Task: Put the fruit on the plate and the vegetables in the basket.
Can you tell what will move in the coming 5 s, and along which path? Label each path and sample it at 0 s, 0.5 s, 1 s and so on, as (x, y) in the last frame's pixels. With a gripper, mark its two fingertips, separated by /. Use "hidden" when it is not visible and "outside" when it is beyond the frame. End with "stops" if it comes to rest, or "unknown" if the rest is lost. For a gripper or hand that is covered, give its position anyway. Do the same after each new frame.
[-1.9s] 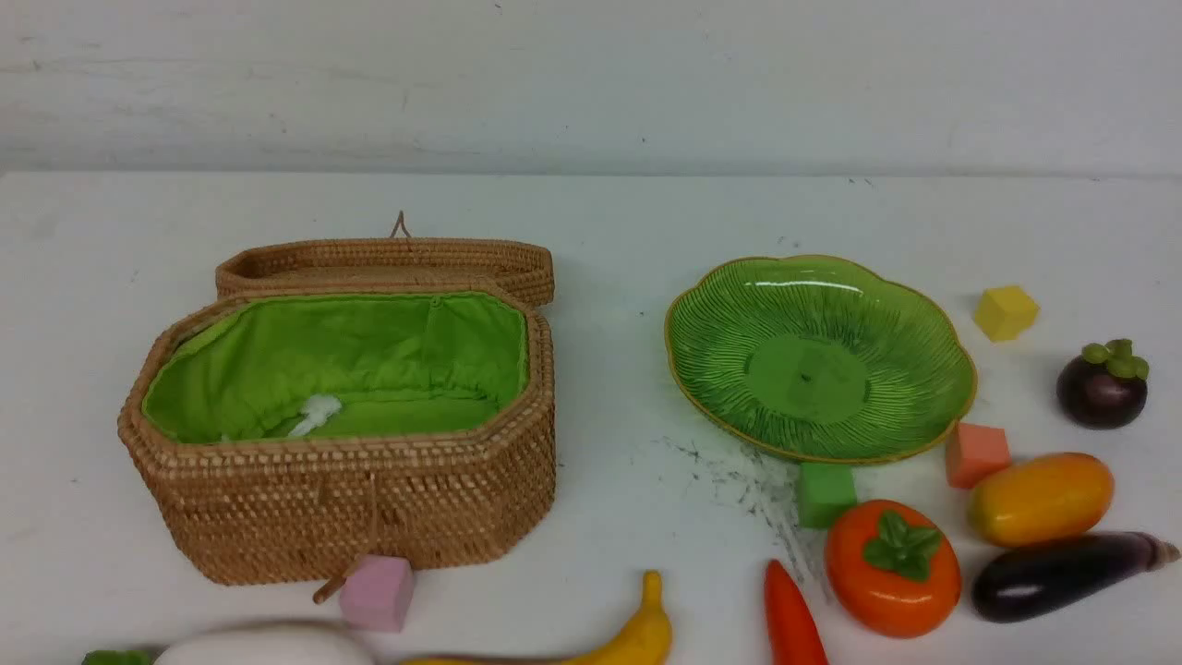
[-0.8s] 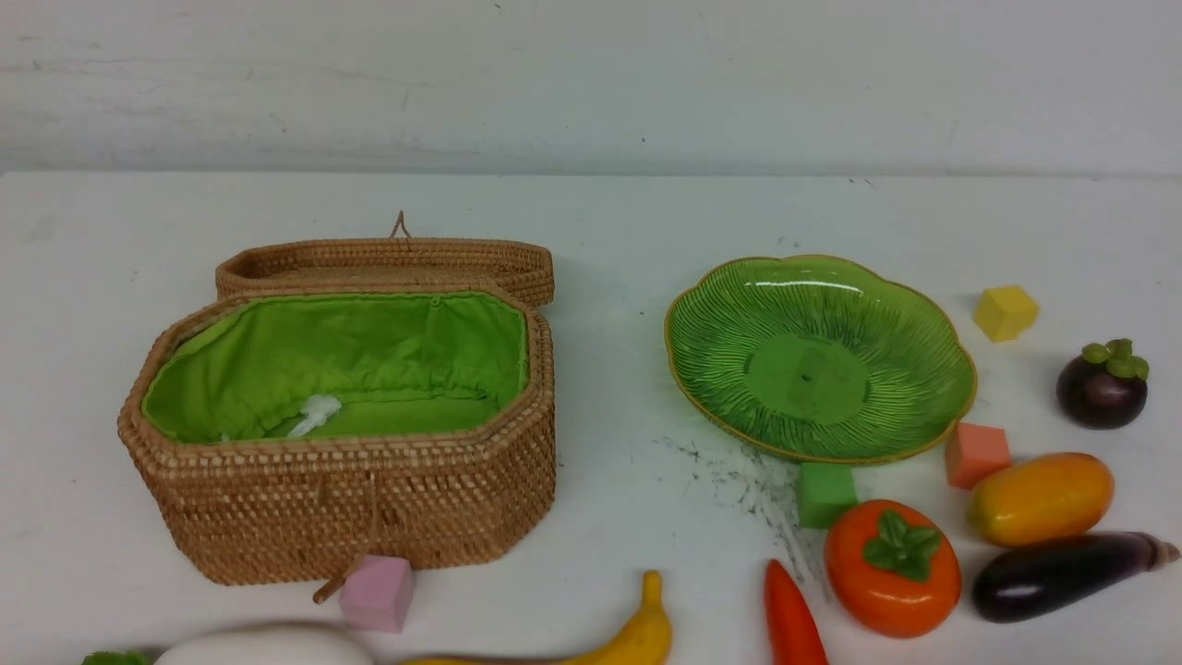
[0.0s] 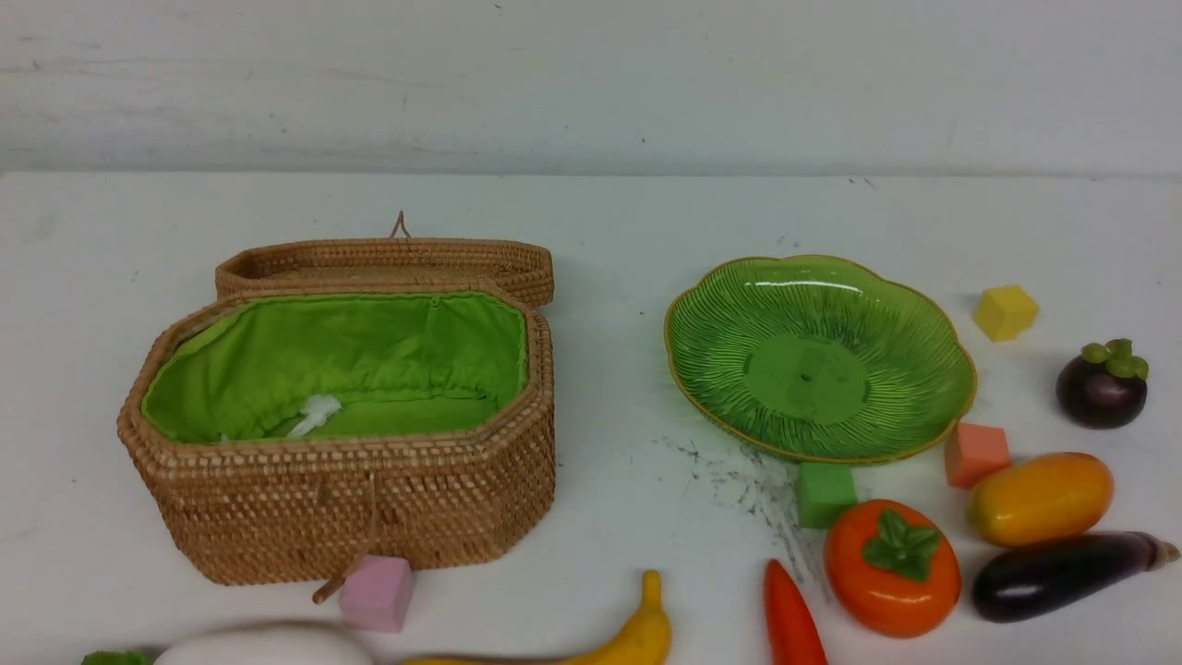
white radish: (249, 661) (249, 661) (249, 661) (249, 661) (250, 661) (256, 661) (261, 661) hidden (228, 513) (336, 344) (362, 385)
robot's left gripper: outside outside outside outside (166, 651)/outside (225, 609)/outside (259, 663)/outside outside (207, 398)/(241, 490) (333, 289)/(346, 371) (345, 333)/(359, 414)

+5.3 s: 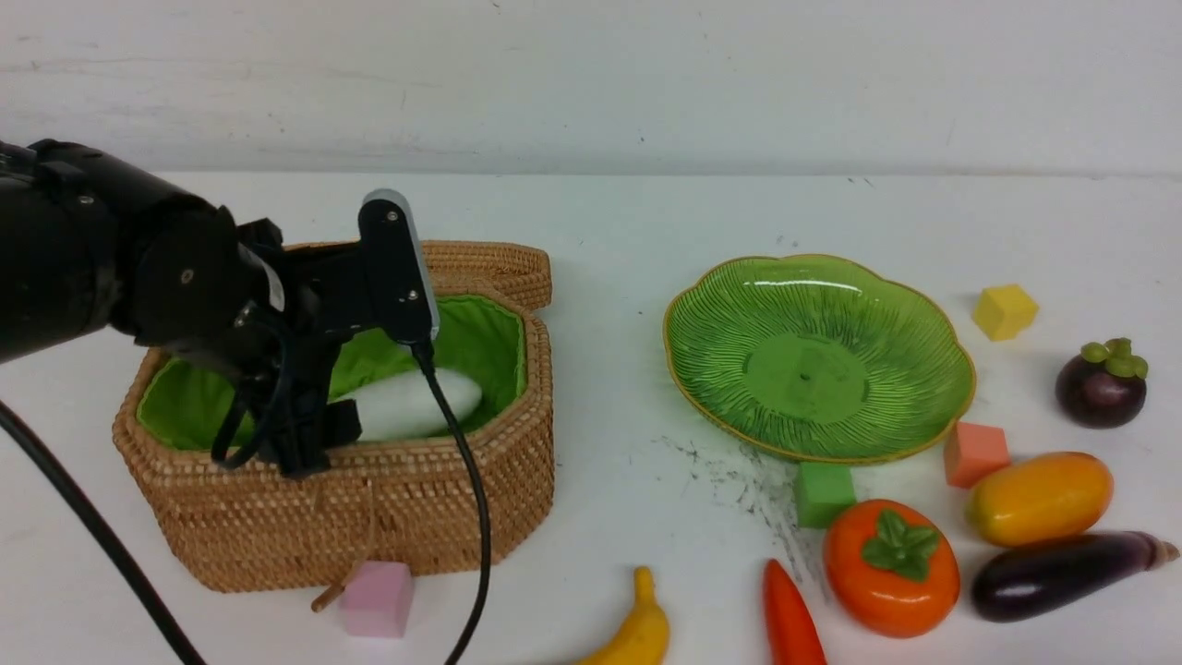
yellow banana: (587, 658) (587, 658) (587, 658) (587, 658) (587, 660) (594, 613) (647, 374) (766, 241) (788, 307) (811, 374) (809, 379)
robot's left gripper: (332, 331)/(351, 432) (309, 410)/(340, 502) (488, 587)/outside (564, 638)/outside outside outside (657, 291)/(659, 342) (814, 266)/(810, 311) (833, 353)/(835, 394) (826, 341)/(845, 421) (718, 319)/(789, 351)

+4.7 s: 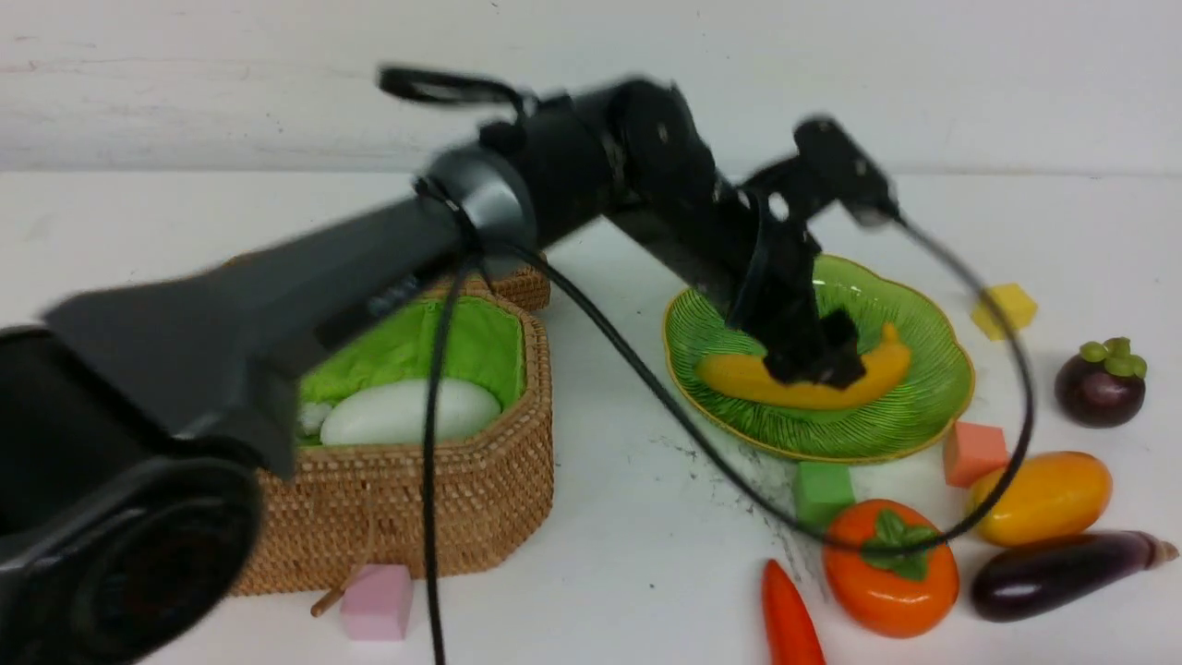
orange carrot: (796, 632) (796, 632) (796, 632) (782, 635) (677, 548) (416, 258) (418, 328) (420, 398) (421, 440) stops
robot's left gripper: (817, 309)/(862, 375) (727, 442)/(806, 473) outside outside (672, 559)/(735, 582) (380, 223)/(423, 268) (364, 302)/(394, 342) (305, 253)/(373, 322) (124, 541)/(125, 541) (93, 633)/(93, 633) (73, 608)/(73, 608)

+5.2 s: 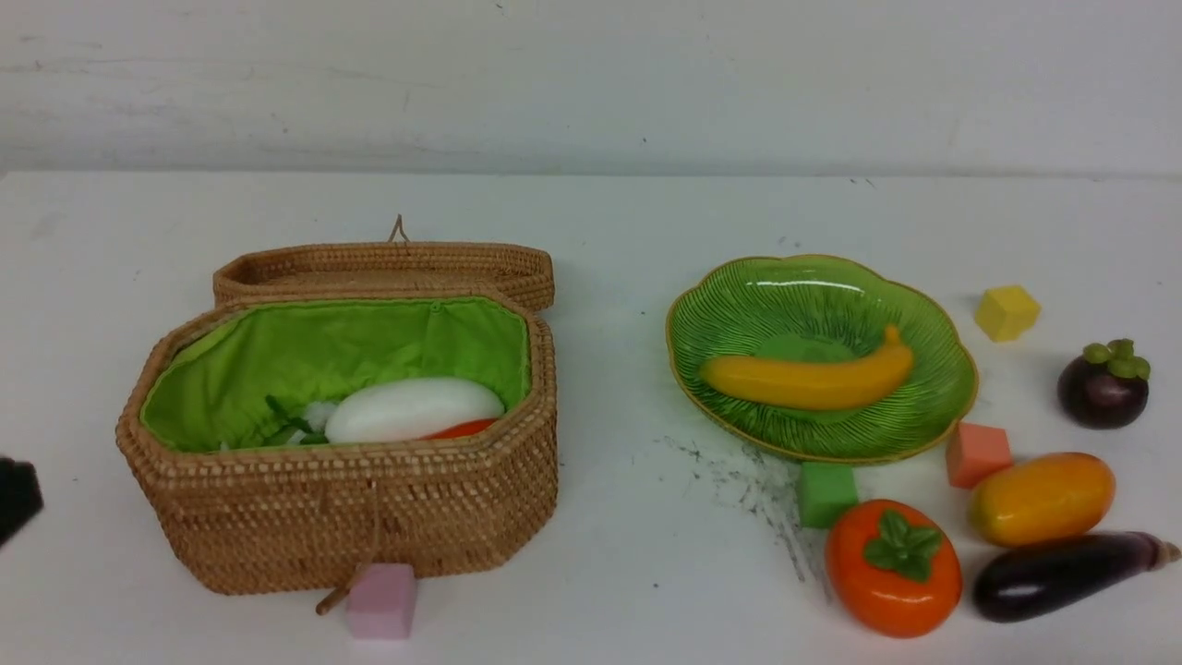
robot's left gripper: (28, 504)/(28, 504) outside outside outside stops
robot's right gripper: outside outside outside outside outside outside outside outside (1130, 538)/(1177, 546) (933, 605)/(1028, 588) (863, 578)/(946, 578)

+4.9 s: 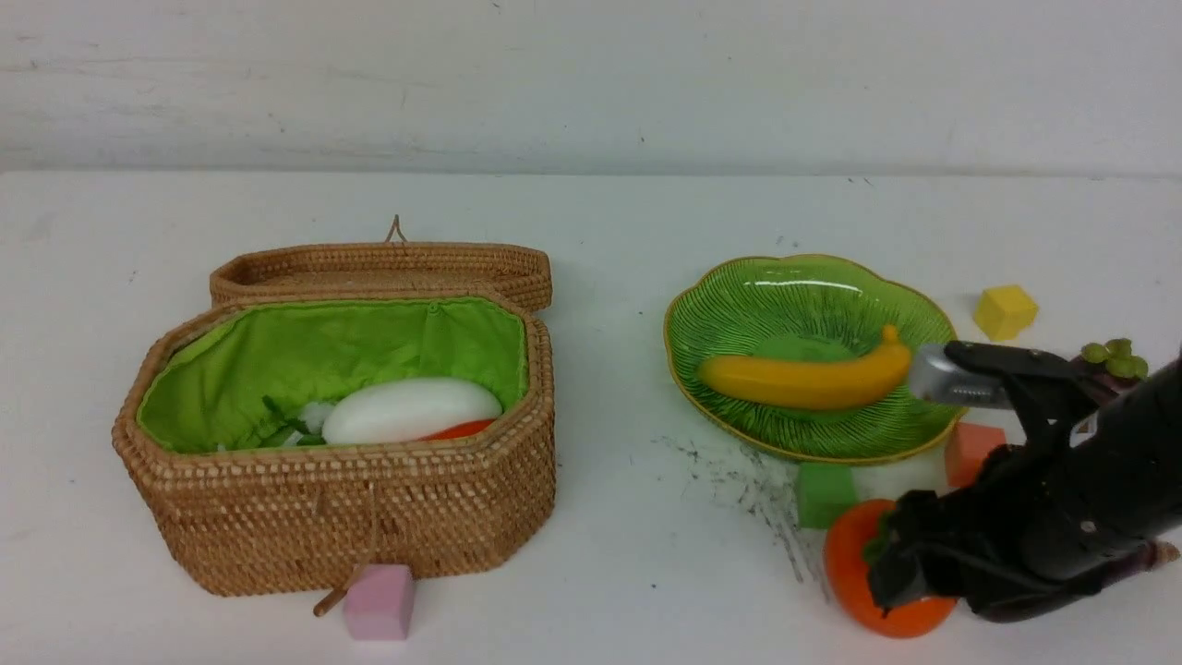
orange persimmon: (892, 567) (888, 566) (870, 561) (878, 566) (884, 434) (867, 336) (840, 322) (812, 309) (804, 307) stops
robot's right gripper: (871, 591)/(955, 588) (887, 535)/(975, 538) (853, 552)/(934, 561) (851, 561)/(918, 570) (886, 418)/(954, 430) (820, 235)/(876, 255) (769, 292)/(814, 312) (815, 247)/(880, 284) (1118, 321)/outside (1057, 373)/(1143, 403) (1049, 392)/(1121, 419)

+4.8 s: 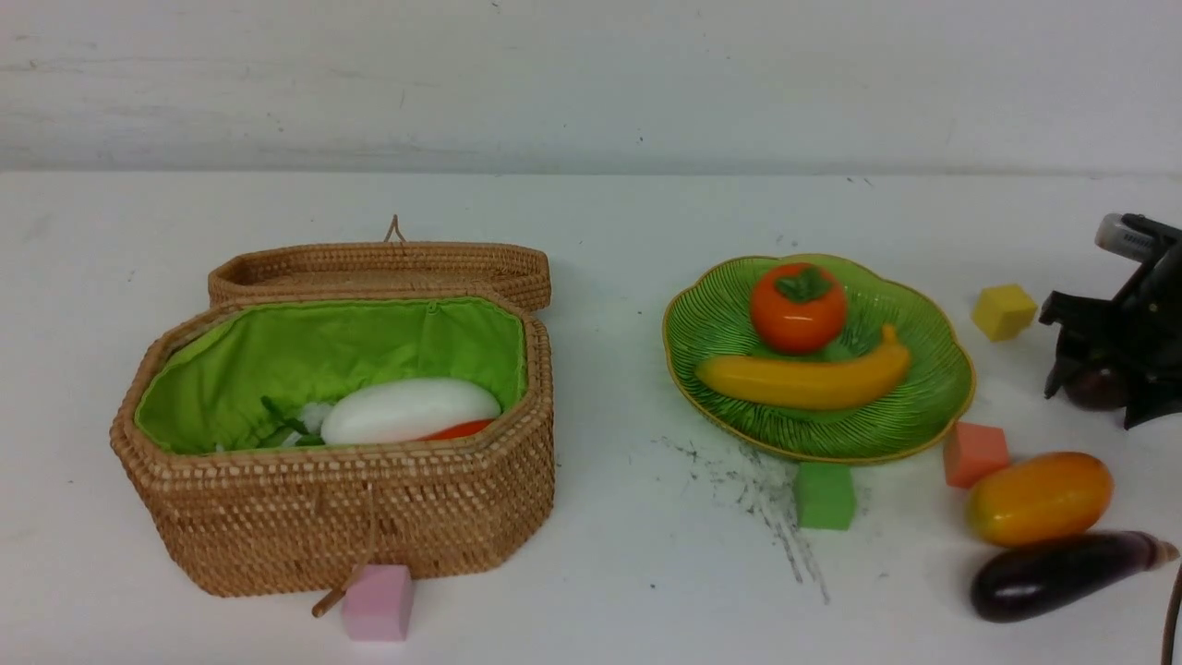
purple mangosteen: (1101, 373) (1112, 355) (1088, 251) (1003, 281) (919, 311) (851, 334) stops
yellow-orange mango: (1040, 499) (1040, 499) (1040, 499) (1040, 499) (1040, 499) (1040, 499) (1040, 499) (1040, 499) (1042, 500) (1048, 502) (1059, 476)
robot's right gripper: (1049, 392)/(1121, 419) (1059, 373)/(1133, 399) (1029, 267)/(1105, 290) (791, 270)/(858, 279) (809, 326)/(874, 341) (826, 327)/(907, 338) (1054, 182)/(1159, 199) (1045, 439)/(1135, 501) (1004, 456)/(1072, 523) (1005, 482)/(1071, 540) (1016, 459)/(1082, 518)

